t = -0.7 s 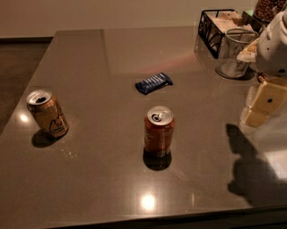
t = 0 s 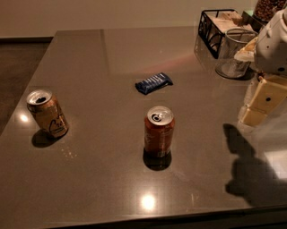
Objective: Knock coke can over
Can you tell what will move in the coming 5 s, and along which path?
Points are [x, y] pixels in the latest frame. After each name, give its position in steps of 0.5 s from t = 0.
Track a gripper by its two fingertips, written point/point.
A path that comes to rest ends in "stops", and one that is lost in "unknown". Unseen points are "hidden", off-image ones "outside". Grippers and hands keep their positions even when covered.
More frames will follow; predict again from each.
red coke can: [159, 131] [159, 131] [159, 131] [159, 131] [159, 131] [159, 131] [161, 129] [164, 126] [170, 120] [175, 117] [170, 118]
robot gripper: [243, 128]/[236, 57] [221, 138]/[215, 66] [199, 147]/[194, 75] [181, 153]/[177, 83] [169, 155]/[167, 91] [157, 156]/[158, 98] [154, 148]/[155, 101] [154, 135]/[155, 101] [159, 127]/[159, 98] [164, 124]/[162, 96] [160, 128]/[157, 100]

